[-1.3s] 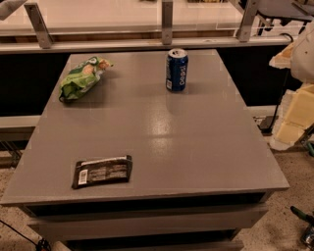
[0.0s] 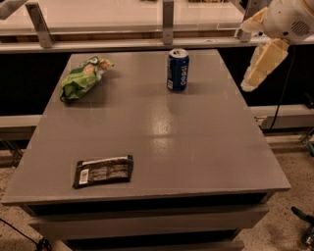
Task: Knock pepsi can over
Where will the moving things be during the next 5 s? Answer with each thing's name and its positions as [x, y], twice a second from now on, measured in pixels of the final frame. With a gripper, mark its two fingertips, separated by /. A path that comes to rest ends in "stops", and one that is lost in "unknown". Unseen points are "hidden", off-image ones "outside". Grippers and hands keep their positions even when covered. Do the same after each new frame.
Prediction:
blue Pepsi can: [177, 70] [177, 70] [177, 70] [177, 70] [177, 70] [177, 70] [177, 70] [174, 72] [176, 71] [178, 68] [178, 63]
robot gripper: [246, 88]/[242, 27] [225, 76]/[224, 19] [215, 73]/[216, 16] [209, 74]/[210, 20] [195, 77]/[198, 29] [183, 82]/[187, 39] [177, 89]/[180, 51] [166, 85]/[171, 57] [164, 81]/[169, 60] [167, 77]/[171, 59] [170, 76]/[172, 55]

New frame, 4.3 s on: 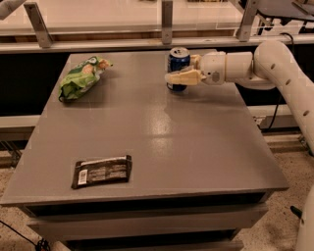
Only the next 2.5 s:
blue Pepsi can: [179, 70] [178, 65] [177, 60] [178, 66] [180, 71] [181, 74]
robot gripper: [166, 78]/[170, 60] [169, 76]/[171, 56] [171, 75]/[172, 52] [176, 82]/[175, 59] [180, 88]/[178, 65] [182, 91]/[180, 68]

